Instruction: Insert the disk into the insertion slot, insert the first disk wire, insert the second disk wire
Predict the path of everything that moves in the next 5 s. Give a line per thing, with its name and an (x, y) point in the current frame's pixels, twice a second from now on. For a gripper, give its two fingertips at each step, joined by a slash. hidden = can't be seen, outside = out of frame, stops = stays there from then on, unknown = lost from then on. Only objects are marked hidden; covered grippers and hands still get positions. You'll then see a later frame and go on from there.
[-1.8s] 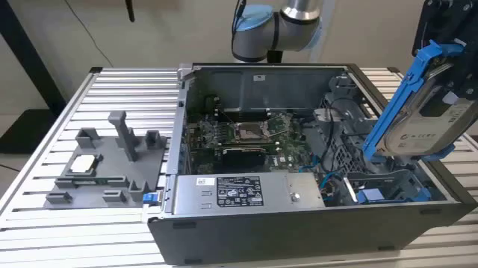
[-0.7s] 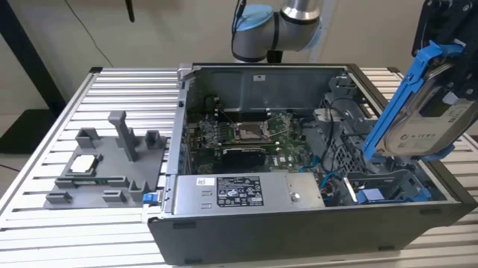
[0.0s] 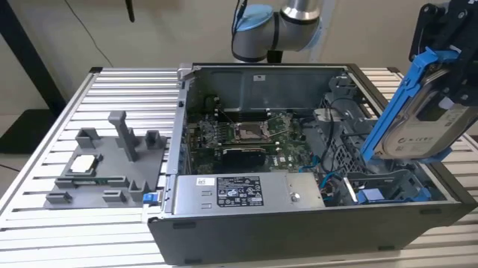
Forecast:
hard disk in blue caddy: (428, 112) (426, 115) (424, 118) stops
gripper: (413, 105)/(425, 117) (411, 108)/(423, 121) (409, 111)/(421, 124) (407, 114)/(419, 127) (406, 116)/(417, 128) (406, 116)/(417, 128) (406, 115)/(418, 128) stops

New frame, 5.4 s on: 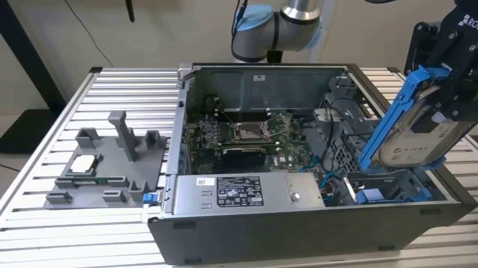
hard disk in blue caddy: (422, 124) (422, 127) (421, 130) (420, 132) (420, 133) (418, 135) (417, 137) (414, 140) (411, 143) (407, 145) (404, 147)
gripper: (408, 117)/(420, 129) (408, 122)/(419, 135) (408, 123)/(420, 135) (407, 125)/(419, 137) (407, 126)/(418, 138) (406, 128)/(417, 140) (405, 129)/(416, 142) (403, 133)/(413, 145) (399, 135)/(409, 148) (396, 137)/(406, 150) (393, 138)/(402, 151)

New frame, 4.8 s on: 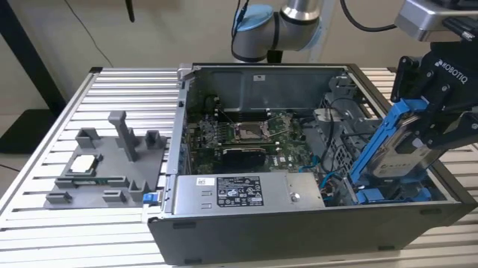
hard disk in blue caddy: (405, 147) (403, 149) (401, 151) (399, 155) (397, 159) (395, 162) (394, 165) (392, 167) (392, 168) (379, 187) (373, 197)
gripper: (394, 138)/(403, 150) (392, 140)/(401, 152) (391, 142)/(400, 155) (388, 146)/(397, 159) (385, 151)/(394, 163) (383, 155)/(391, 167) (381, 157)/(389, 169) (380, 159)/(388, 171) (380, 159)/(388, 171) (380, 157)/(389, 172) (383, 150)/(394, 167)

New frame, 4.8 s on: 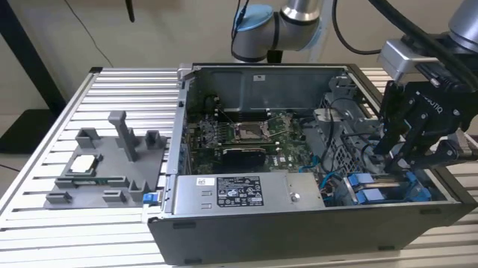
gripper: (381, 153)/(392, 170) (385, 147)/(396, 164) (383, 142)/(394, 159) (381, 137)/(392, 154) (377, 129)/(386, 146) (376, 127)/(385, 144) (376, 127)/(384, 143) (377, 128)/(385, 144) (377, 129)/(382, 140) stops

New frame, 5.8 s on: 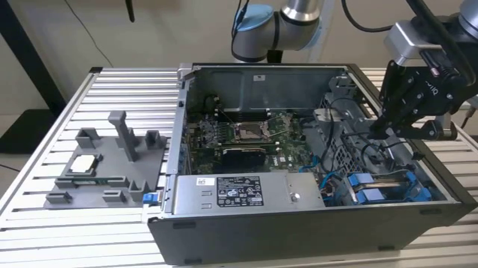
black disk cable: (358, 134) (360, 136) (362, 138) (363, 139) (365, 141) (366, 142) (367, 143) (368, 144) stops
gripper: (376, 130)/(379, 136) (378, 133)/(380, 138) (382, 139)/(385, 144) (386, 143)/(389, 148) (387, 146)/(390, 151) (387, 149)/(390, 154) (388, 153)/(391, 158) (389, 157)/(392, 162) (392, 158)/(395, 163) (397, 159)/(400, 164) (398, 160)/(401, 165)

